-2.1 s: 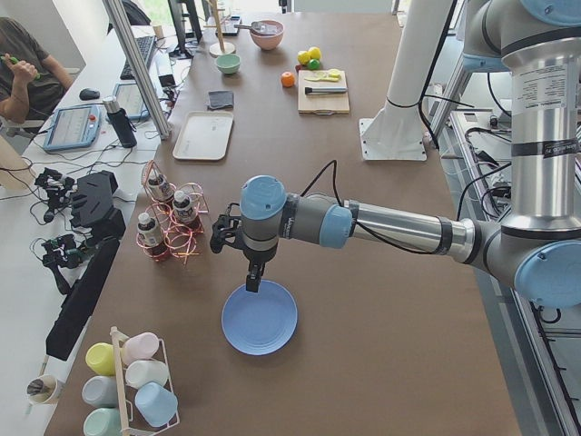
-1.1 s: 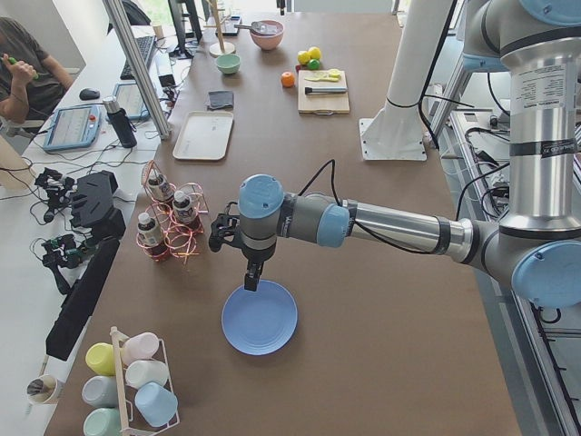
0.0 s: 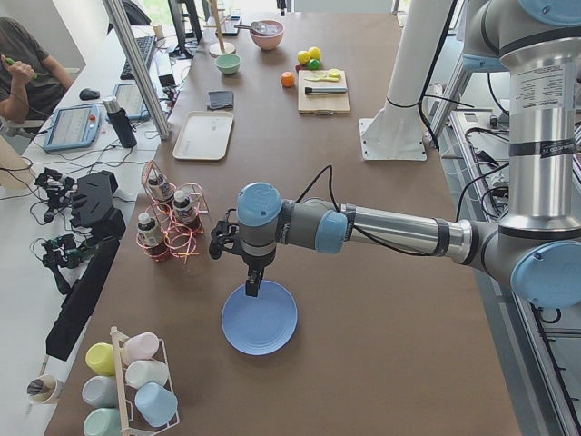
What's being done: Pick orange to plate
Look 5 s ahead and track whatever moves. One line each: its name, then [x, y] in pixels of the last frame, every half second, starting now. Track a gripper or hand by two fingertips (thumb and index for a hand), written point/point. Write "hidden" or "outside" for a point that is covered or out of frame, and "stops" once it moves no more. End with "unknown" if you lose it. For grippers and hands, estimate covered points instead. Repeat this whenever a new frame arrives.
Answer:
blue plate: [260, 317] [260, 317] [260, 317] [260, 317] [260, 317] [260, 317] [260, 317] [260, 317] [260, 317] [254, 291] [249, 263]
robot's left gripper: [255, 291]/[262, 260] [257, 293]/[263, 261] [255, 291]/[261, 260] [256, 295]/[262, 264] [251, 335]/[258, 303] [251, 359]/[259, 328] [254, 367]/[262, 336] [258, 368]/[265, 340] [261, 365]/[266, 347] [261, 353]/[261, 351] [246, 292]/[246, 290]
robot's right gripper: [282, 17]/[279, 10] [282, 17]/[278, 10] [282, 18]/[278, 11] [282, 18]/[278, 11] [283, 22]/[279, 15] [284, 25]/[280, 19] [285, 27]/[281, 21] [284, 28]/[280, 22] [283, 30]/[279, 24] [281, 31]/[277, 25] [274, 40]/[271, 33]

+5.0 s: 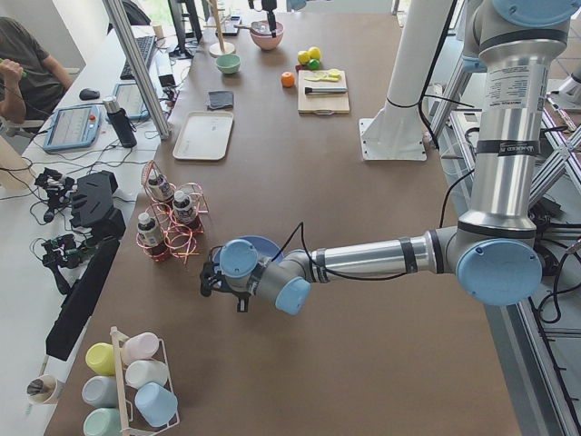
blue plate: [249, 266] [254, 219] [260, 171] [269, 145] [281, 138] [290, 134] stops
orange: [288, 79] [288, 79] [288, 79] [288, 79] [288, 79] [288, 79] [288, 79] [283, 75] [279, 71] [280, 91] [284, 108]
human hand on the left: [17, 64]/[23, 71] [12, 66]/[17, 72] [6, 68]/[11, 74] [5, 68]/[9, 74] [6, 66]/[11, 72] [7, 64]/[13, 71] stops
robot's left gripper: [246, 298]/[246, 296] [255, 221]/[255, 220] [265, 183]/[265, 182] [277, 162]/[277, 161] [290, 156]/[290, 155] [295, 153]/[295, 152] [297, 152]/[296, 151] [296, 158]/[293, 141] [287, 159]/[284, 140] [278, 175]/[276, 154] [278, 189]/[276, 168]
robot's right gripper: [274, 38]/[271, 32] [276, 60]/[273, 52] [277, 72]/[274, 63] [281, 76]/[278, 67] [285, 79]/[282, 70] [287, 81]/[284, 72] [286, 85]/[283, 76] [286, 85]/[283, 78] [277, 77]/[275, 71] [274, 95]/[274, 88] [282, 122]/[282, 114]

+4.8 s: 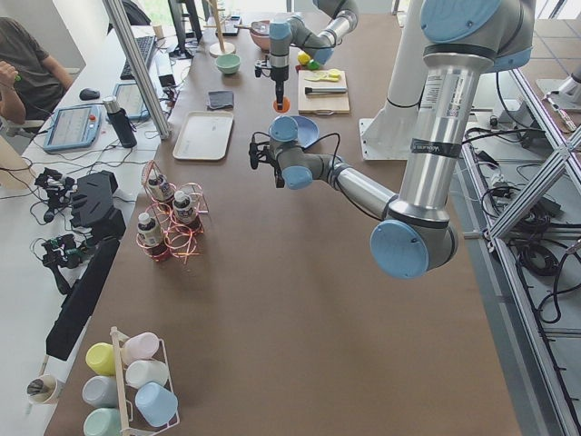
orange: [281, 104] [288, 115] [293, 126] stops
human hand on the left: [12, 66]/[17, 74] [10, 66]/[15, 73] [9, 66]/[14, 72] [16, 71]/[22, 78] [16, 71]/[22, 78] [17, 71]/[23, 78] [18, 71]/[23, 79] stops
robot's left gripper: [278, 187]/[276, 166] [277, 190]/[276, 169] [277, 190]/[276, 169] [277, 189]/[276, 168] [265, 206]/[265, 185] [248, 241]/[252, 216] [246, 285]/[255, 255] [260, 303]/[267, 271] stops
robot's right gripper: [279, 115]/[279, 107] [286, 130]/[286, 122] [288, 136]/[288, 127] [286, 133]/[287, 123] [277, 84]/[277, 75] [273, 40]/[271, 33] [280, 26]/[276, 19] [284, 18]/[282, 11] stops

